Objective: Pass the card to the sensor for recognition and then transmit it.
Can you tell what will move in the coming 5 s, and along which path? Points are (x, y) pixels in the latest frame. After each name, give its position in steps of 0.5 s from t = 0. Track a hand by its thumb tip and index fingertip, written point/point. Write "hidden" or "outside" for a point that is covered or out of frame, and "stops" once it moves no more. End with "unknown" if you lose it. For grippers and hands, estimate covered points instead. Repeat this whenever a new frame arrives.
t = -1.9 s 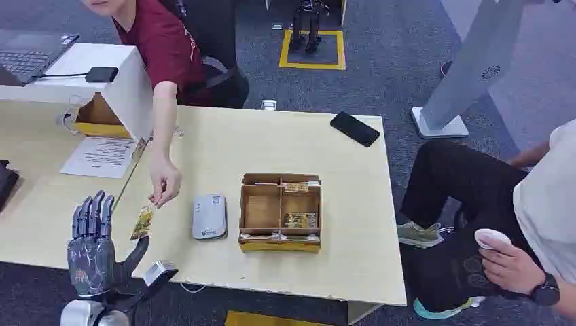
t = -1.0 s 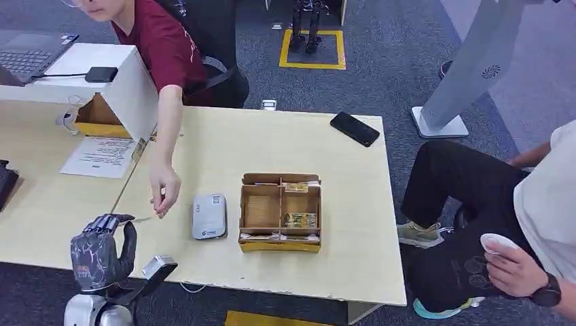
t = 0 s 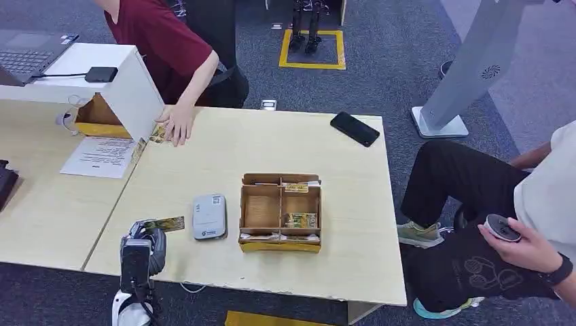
yellow printed card: (165, 225) (175, 220) (181, 208) (198, 218) (207, 221) (208, 219) (200, 210) (189, 199) (186, 197) (189, 205) (193, 211)
round white remote: (502, 228) (481, 214) (490, 202) (491, 195) (481, 198) (487, 195) (490, 193) (485, 195) (483, 194) (480, 192) (470, 193)
five-fingered robot hand: (157, 229)/(153, 222) (168, 223)/(158, 219) (177, 212)/(168, 208) (193, 222)/(184, 215) (201, 223)/(193, 217) (203, 221)/(196, 215) (195, 212)/(189, 205) (184, 202)/(177, 194) (180, 199)/(174, 191) (184, 206)/(178, 198) (187, 211)/(181, 204)
human hand on the left: (157, 121)/(166, 140) (157, 127)/(165, 134) (158, 126)/(166, 132) (159, 123)/(163, 129) (161, 119)/(166, 127) (174, 149)/(186, 160) (183, 174)/(201, 185) (185, 181)/(203, 190) (186, 184)/(204, 192) stops
human hand on the right: (508, 220)/(479, 226) (487, 206)/(459, 214) (495, 195)/(466, 201) (495, 187)/(467, 193) (485, 190)/(459, 197) (491, 186)/(463, 193) (494, 184)/(465, 191) (488, 185)/(459, 194) (487, 184)/(459, 192) (483, 183)/(457, 191) (472, 184)/(449, 194)

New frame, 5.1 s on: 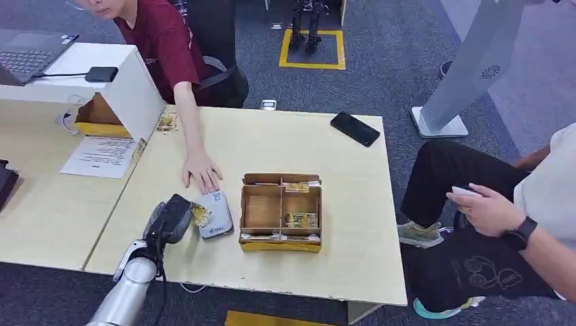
yellow printed card: (193, 212) (202, 220) (196, 214) (180, 205) (165, 195) (162, 194) (167, 193) (168, 188) (177, 192) (185, 197) (191, 207)
white card reader: (214, 214) (225, 207) (226, 206) (226, 206) (226, 205) (226, 205) (226, 205) (223, 207) (215, 210) (209, 214) (209, 215)
round white remote: (468, 194) (461, 196) (469, 194) (479, 191) (489, 188) (486, 184) (476, 183) (474, 185) (474, 187) (473, 188) (468, 190)
five-fingered robot hand: (188, 212)/(182, 204) (195, 217)/(189, 206) (198, 215)/(197, 208) (179, 207)/(173, 200) (159, 198)/(150, 192) (155, 197)/(145, 191) (160, 196)/(151, 188) (162, 191)/(153, 183) (170, 195)/(161, 186) (178, 200)/(168, 191) (184, 207)/(177, 198)
human hand on the left: (187, 186)/(204, 193) (187, 186)/(205, 194) (191, 182)/(198, 190) (176, 170)/(188, 179) (161, 158)/(177, 168) (159, 159)/(172, 165) (176, 172)/(187, 177) (196, 184)/(209, 189) stops
human hand on the right: (470, 185)/(447, 195) (463, 189)/(441, 199) (472, 185)/(446, 193) (482, 182)/(457, 188) (493, 179)/(467, 183) (488, 175)/(464, 178) (477, 174)/(455, 177) (475, 175)/(453, 180) (474, 177)/(452, 183) (473, 179)/(451, 186) (468, 181)/(447, 189)

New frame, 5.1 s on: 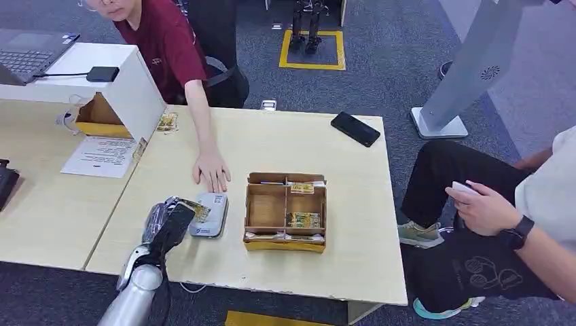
yellow printed card: (192, 209) (194, 210) (195, 212) (196, 213) (191, 215) (190, 215) (196, 222) (184, 213) (171, 203) (147, 171) (154, 148)
white card reader: (209, 215) (209, 217) (209, 219) (209, 221) (209, 222) (210, 222) (229, 216) stops
round white remote: (467, 190) (463, 192) (458, 195) (453, 197) (451, 199) (455, 198) (470, 190) (481, 182) (459, 173) (449, 174) hidden
five-fingered robot hand: (185, 209)/(178, 200) (187, 210)/(180, 201) (189, 212)/(183, 202) (191, 213)/(184, 203) (190, 216)/(185, 206) (189, 216)/(185, 206) (191, 220)/(184, 210) (176, 215)/(168, 208) (163, 205)/(154, 199) (141, 176)/(132, 167) (151, 184)/(125, 165)
human hand on the left: (197, 182)/(212, 192) (197, 182)/(212, 193) (197, 182)/(212, 195) (197, 183)/(212, 195) (198, 183)/(212, 195) (199, 183)/(213, 195) (199, 182)/(213, 195) (200, 182)/(217, 194) (181, 159)/(198, 173) (156, 165)/(167, 175) (158, 141)/(168, 155)
human hand on the right: (467, 181)/(446, 189) (463, 184)/(443, 192) (458, 186)/(439, 195) (454, 191)/(434, 199) (452, 194)/(433, 202) (455, 190)/(437, 199) (471, 181)/(449, 187) (484, 173)/(462, 176) (464, 166)/(439, 168) (454, 167)/(430, 170) (508, 185)/(492, 196)

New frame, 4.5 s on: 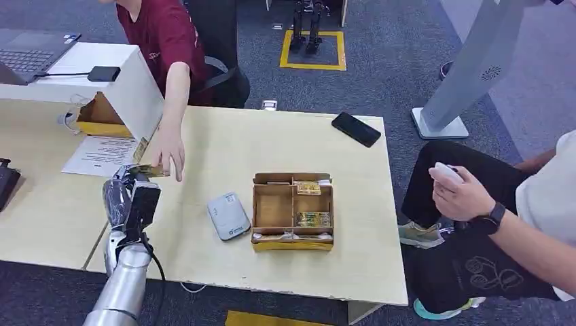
yellow printed card: (147, 171) (154, 148) (161, 125) (162, 125) (161, 129) (160, 130) (161, 128) hidden hidden hidden (166, 122)
round white remote: (449, 174) hidden hidden hidden hidden (524, 189) (520, 188) (511, 182) (513, 179) stops
five-fingered robot hand: (141, 176)/(132, 167) (151, 184)/(125, 165) (160, 191)/(118, 163) (179, 229)/(135, 182) (208, 256)/(181, 204) (242, 271)/(241, 225) (251, 272)/(258, 228) (253, 259)/(259, 215) (258, 248)/(258, 202) (268, 252)/(267, 203) (272, 254)/(271, 206)
human hand on the left: (156, 165)/(167, 175) (158, 141)/(168, 155) (160, 116)/(169, 135) (158, 118)/(163, 133) (157, 120)/(159, 131) (157, 120)/(158, 128) (155, 123)/(159, 133) (152, 126)/(152, 137) (151, 122)/(154, 133) (152, 121)/(155, 133) (154, 125)/(159, 133)
human hand on the right: (454, 167)/(430, 170) (508, 185)/(492, 196) (563, 204)/(553, 221) outside outside (510, 184)/(513, 200) (506, 182)/(509, 199) (498, 177)/(500, 193) (498, 172)/(500, 188) stops

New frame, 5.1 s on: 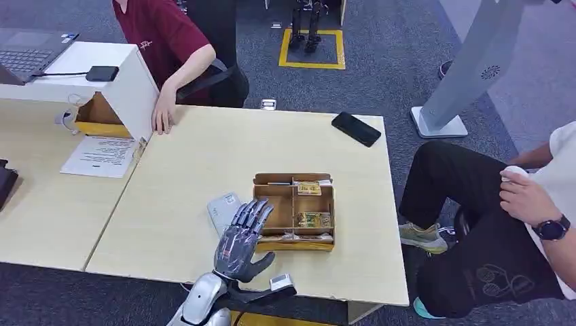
yellow printed card: (273, 236) (273, 236) (271, 236) (269, 235) (246, 257) (216, 285) hidden hidden hidden hidden hidden
round white remote: (515, 175) (515, 176) (516, 178) (535, 167) (549, 163) (560, 162) hidden (565, 163) (546, 156) (530, 151) (523, 157)
five-fingered robot hand: (273, 254)/(272, 206) (270, 243)/(271, 220) (268, 236)/(269, 229) (266, 236)/(268, 228) (251, 221)/(256, 214) (233, 202)/(241, 197) (255, 227)/(260, 204) (300, 289)/(306, 239) (300, 277)/(315, 234) (314, 262)/(327, 214) (311, 254)/(321, 205)
human hand on the right: (501, 172)/(501, 186) (502, 174)/(501, 186) (503, 176)/(501, 188) (521, 164)/(519, 177) (534, 159)/(531, 173) (544, 157)/(541, 173) (569, 161)/(565, 171) (556, 157)/(552, 170) (535, 150)/(532, 162) (517, 147)/(515, 160) (510, 151)/(509, 164)

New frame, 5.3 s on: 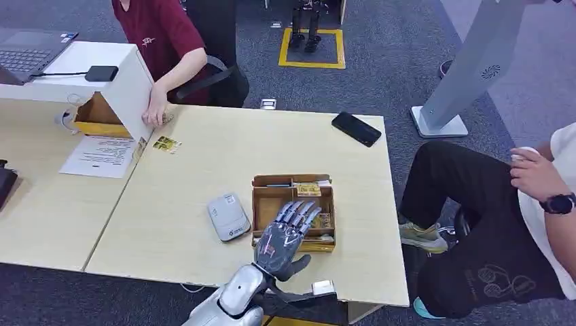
divided cardboard box: (292, 213) (292, 213) (292, 213) (292, 213) (292, 213) (292, 213) (291, 217) (288, 226) stops
yellow printed card: (313, 237) (313, 237) (313, 237) (313, 237) (313, 237) (313, 237) (312, 241) (309, 252) (309, 252) (303, 245) (294, 238)
round white remote: (526, 156) (527, 156) (527, 157) (527, 158) (527, 159) (527, 159) (528, 159) (529, 159) (544, 151) stops
five-fingered robot hand: (309, 257)/(320, 208) (312, 259)/(324, 211) (312, 258)/(323, 210) (312, 260)/(324, 211) (311, 262)/(324, 213) (312, 261)/(322, 218) (313, 254)/(319, 230) (315, 249)/(319, 239) (314, 249)/(318, 238) (305, 232)/(308, 223) (295, 224)/(298, 215)
human hand on the left: (144, 119)/(157, 126) (145, 122)/(157, 128) (144, 122)/(157, 128) (145, 123)/(159, 128) (146, 123)/(159, 129) (146, 123)/(159, 130) (146, 124)/(159, 130) (146, 124)/(159, 130) (148, 125)/(161, 131) (161, 119)/(158, 131) (163, 118)/(162, 130)
human hand on the right: (512, 150)/(512, 163) (513, 150)/(512, 163) (513, 151)/(512, 164) (513, 152)/(513, 165) (512, 154)/(513, 166) (513, 157)/(512, 166) (514, 157)/(514, 166) (516, 157)/(515, 167) (530, 149)/(527, 159) (534, 149)/(531, 160) (531, 152)/(529, 164)

